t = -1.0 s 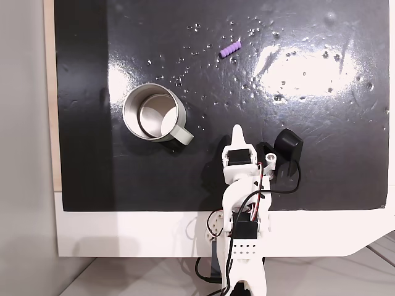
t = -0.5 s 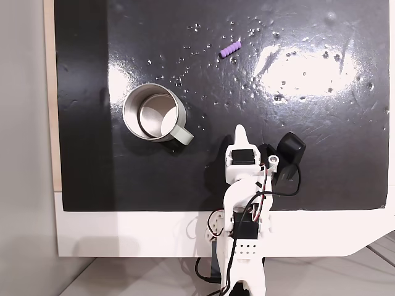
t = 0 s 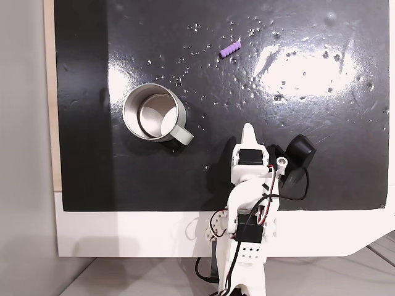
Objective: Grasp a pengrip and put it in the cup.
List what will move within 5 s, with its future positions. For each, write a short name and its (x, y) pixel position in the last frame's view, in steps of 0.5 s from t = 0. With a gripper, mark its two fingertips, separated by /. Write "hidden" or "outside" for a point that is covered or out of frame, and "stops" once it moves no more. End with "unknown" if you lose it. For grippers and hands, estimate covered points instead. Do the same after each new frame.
gripper: (251, 126)/(251, 126) (251, 94)/(251, 94) (245, 78)/(246, 71) (252, 73)/(254, 57) (237, 60)/(238, 34) (233, 57)/(233, 32) (233, 59)/(233, 35) (232, 60)/(232, 47) (233, 61)/(233, 61) (233, 51)/(233, 51) (210, 55)/(210, 55)

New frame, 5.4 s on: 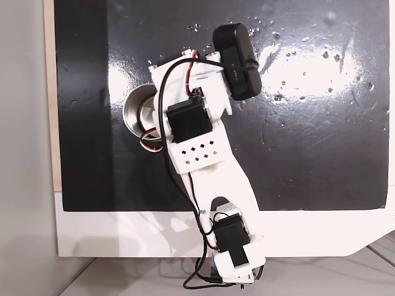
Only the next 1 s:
gripper: (178, 72)/(178, 72) (153, 95)/(153, 95) (151, 107)/(151, 107)

